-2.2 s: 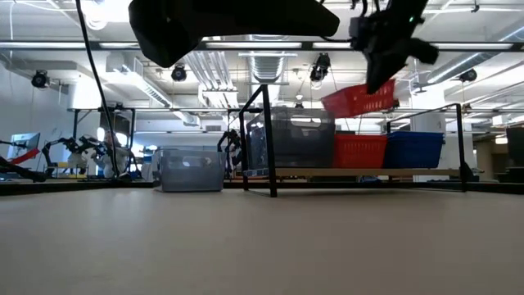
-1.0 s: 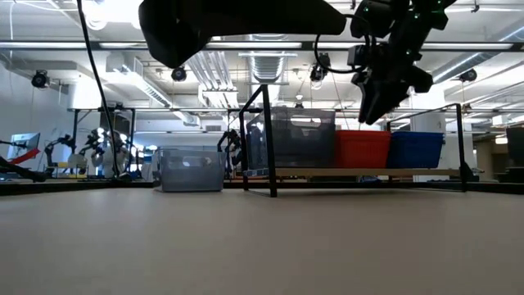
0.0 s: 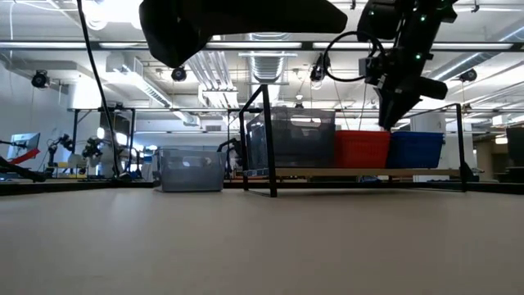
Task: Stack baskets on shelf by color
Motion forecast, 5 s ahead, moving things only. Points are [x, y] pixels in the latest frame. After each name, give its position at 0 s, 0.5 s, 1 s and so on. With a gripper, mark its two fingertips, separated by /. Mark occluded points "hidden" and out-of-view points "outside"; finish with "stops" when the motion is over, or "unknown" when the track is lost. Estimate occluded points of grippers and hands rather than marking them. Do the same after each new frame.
robot's left gripper: [351, 18]/outside outside outside outside stops
robot's right gripper: [387, 127]/[383, 125] [363, 119]/[363, 119] [377, 136]/[377, 136] [382, 128]/[382, 128] [375, 129]/[375, 129] [385, 140]/[385, 140] [399, 117]/[399, 117] [404, 142]/[404, 142] [396, 139]/[396, 139] [393, 139]/[393, 139] [384, 136]/[384, 136]

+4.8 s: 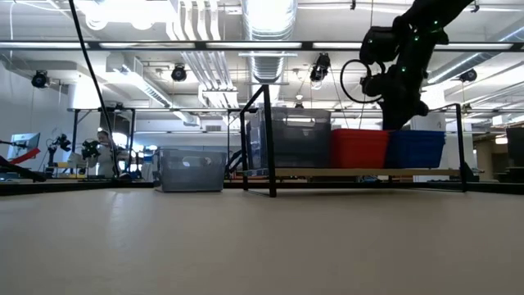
translucent gray bin: [189, 170] [189, 170] [189, 170] [189, 170] [189, 170] [192, 166] [201, 131] [214, 34] [287, 18] [288, 70] [286, 102]
robot's left gripper: outside outside outside [200, 102]/[206, 104] [189, 147]/[195, 150] [189, 164]/[192, 165] [193, 118]/[193, 118] outside outside [294, 62]/[294, 62] [284, 79]/[284, 79]
robot's right gripper: [388, 137]/[388, 137] [385, 132]/[385, 132] [388, 77]/[388, 77] [466, 19]/[466, 19] outside outside outside stops

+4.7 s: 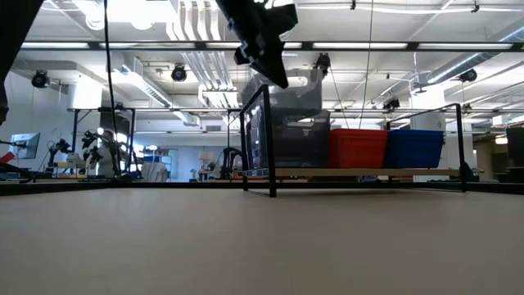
translucent gray bin: [283, 98] [289, 104] [294, 110] [294, 116] [295, 121] stops
robot's left gripper: [284, 80]/[284, 80] [286, 77]/[286, 77] [294, 84]/[294, 83] [302, 63]/[308, 55] outside outside [245, 4]/outside [184, 36]/[184, 31] [127, 28]/[123, 21] [126, 73]/[121, 69] [128, 83]/[124, 80]
robot's right gripper: outside outside outside outside outside [498, 8]/[498, 8] [407, 14]/[407, 14] [433, 26]/[432, 26] [437, 50]/[437, 50] [434, 58]/[434, 58] [417, 73]/[417, 73]

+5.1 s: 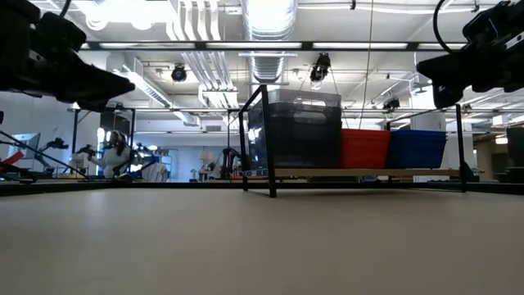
robot's left gripper: [129, 91]/[125, 89] [131, 119]/[127, 118] [131, 126]/[127, 126] [128, 78]/[124, 76] [127, 73]/[123, 70] stops

